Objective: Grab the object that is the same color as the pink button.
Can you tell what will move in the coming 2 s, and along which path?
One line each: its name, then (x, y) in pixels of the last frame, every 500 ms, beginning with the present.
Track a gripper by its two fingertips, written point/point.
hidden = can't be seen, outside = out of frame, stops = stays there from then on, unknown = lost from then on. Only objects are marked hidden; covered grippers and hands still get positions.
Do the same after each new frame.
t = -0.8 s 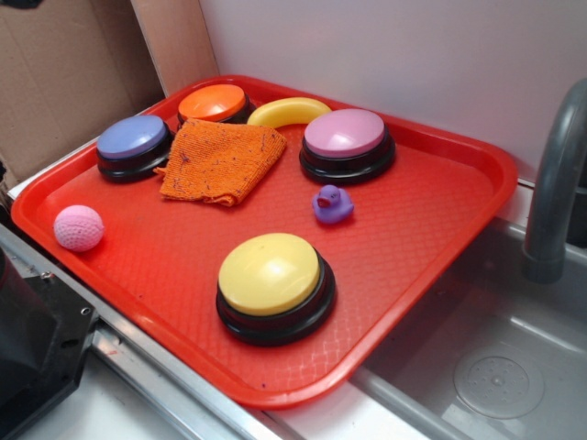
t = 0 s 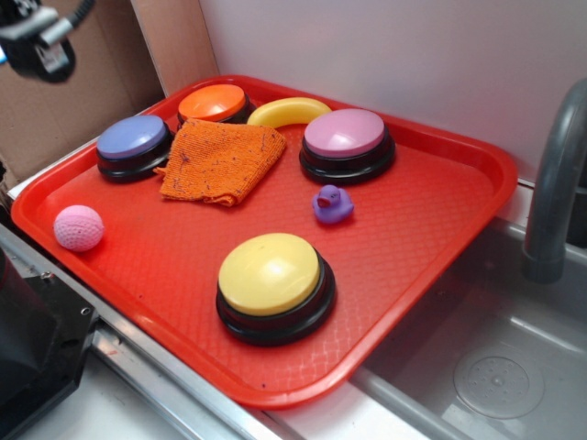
robot's right gripper: (11, 65)/(61, 77) (58, 159)/(104, 181) (60, 193)/(101, 222) (59, 211)/(98, 245) (63, 224)/(93, 249)

